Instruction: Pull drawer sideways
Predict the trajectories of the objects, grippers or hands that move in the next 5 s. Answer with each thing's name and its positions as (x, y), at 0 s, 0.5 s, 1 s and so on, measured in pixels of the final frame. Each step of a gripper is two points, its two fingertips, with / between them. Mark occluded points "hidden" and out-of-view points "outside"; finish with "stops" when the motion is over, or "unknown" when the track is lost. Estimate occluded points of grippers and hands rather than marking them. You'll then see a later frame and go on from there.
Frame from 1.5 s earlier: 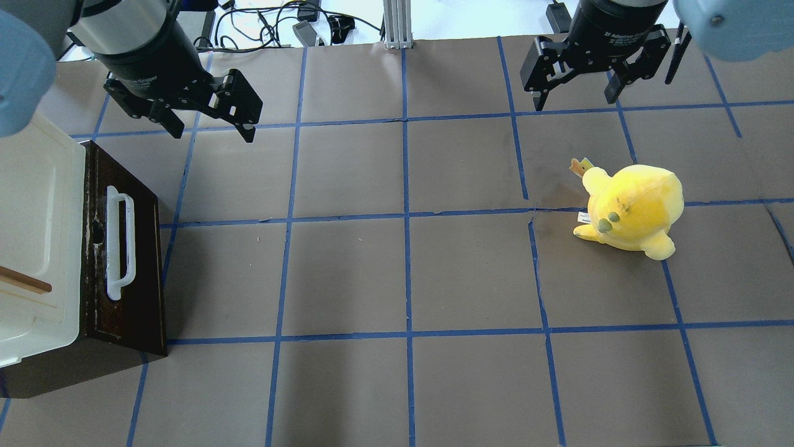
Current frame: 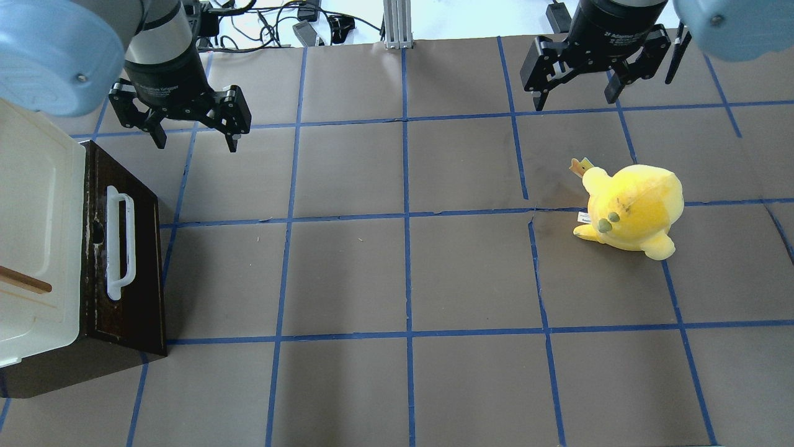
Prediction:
robot's left gripper: (168, 146)/(233, 148) (165, 162)/(225, 167) (154, 190)/(206, 202) (157, 197)/(203, 217) (139, 208)/(181, 234) (123, 227)/(166, 249) (115, 221)/(156, 245) (106, 210)/(147, 235) (105, 219)/(125, 231) stops

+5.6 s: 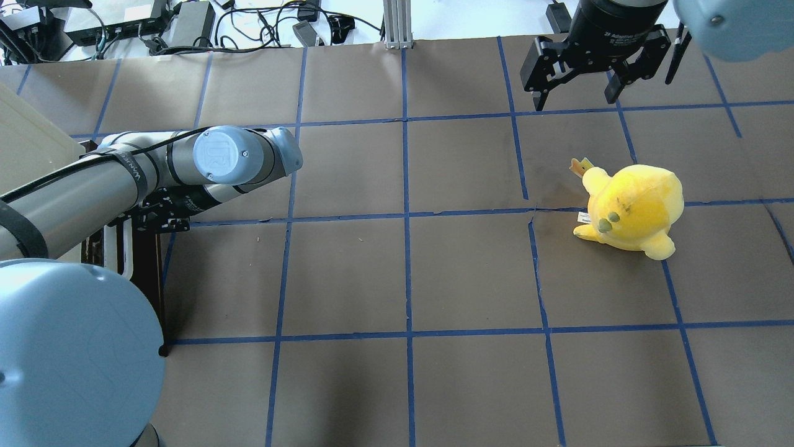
wooden drawer with white handle: (74, 248) (78, 246) (81, 245) (84, 244) (86, 243) (87, 243) (88, 243) (92, 242) (98, 242) (103, 241) (109, 241)
robot's left gripper: (111, 224)/(121, 230) (114, 221)/(124, 227) (119, 221)/(128, 227) (121, 219)/(131, 225) (125, 216)/(134, 222) (126, 216)/(135, 222) (127, 214)/(137, 220) (131, 214)/(140, 220) (138, 212)/(147, 218) (143, 210)/(152, 216) (152, 207)/(161, 213)

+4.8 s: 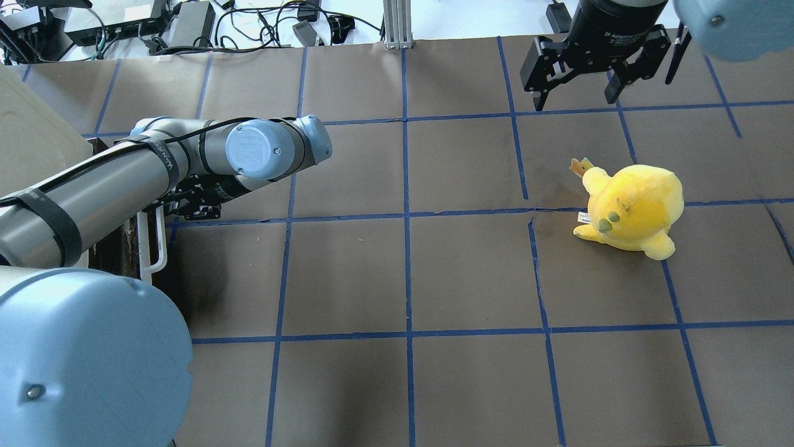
wooden drawer with white handle: (105, 241) (116, 241) (124, 240) (130, 238) (137, 237) stops
robot's left gripper: (148, 208)/(158, 214) (157, 206)/(166, 212) (168, 203)/(177, 209) (176, 200)/(185, 206) (181, 198)/(190, 204) (189, 197)/(198, 203) (186, 194)/(197, 202) (171, 182)/(201, 209) (175, 152)/(219, 183) (226, 148)/(280, 163) (230, 118)/(288, 131)

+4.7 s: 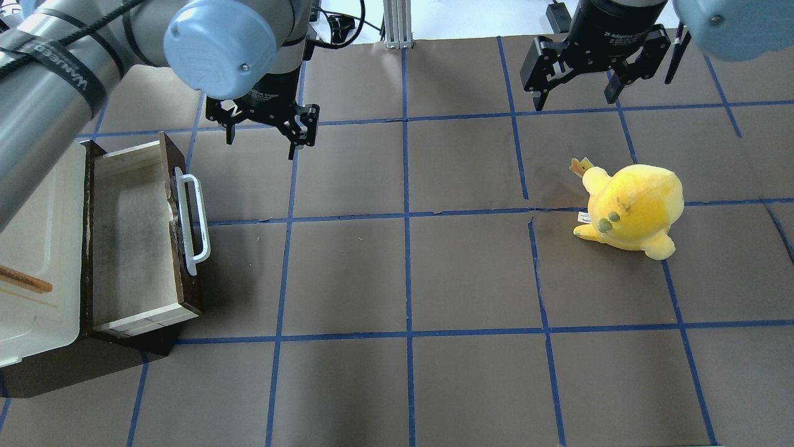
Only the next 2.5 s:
robot's left gripper: (239, 134)/(296, 146) (222, 114)/(280, 127) (211, 119)/(268, 137) (191, 112)/(250, 122) (180, 116)/(242, 116) (161, 122)/(229, 121)

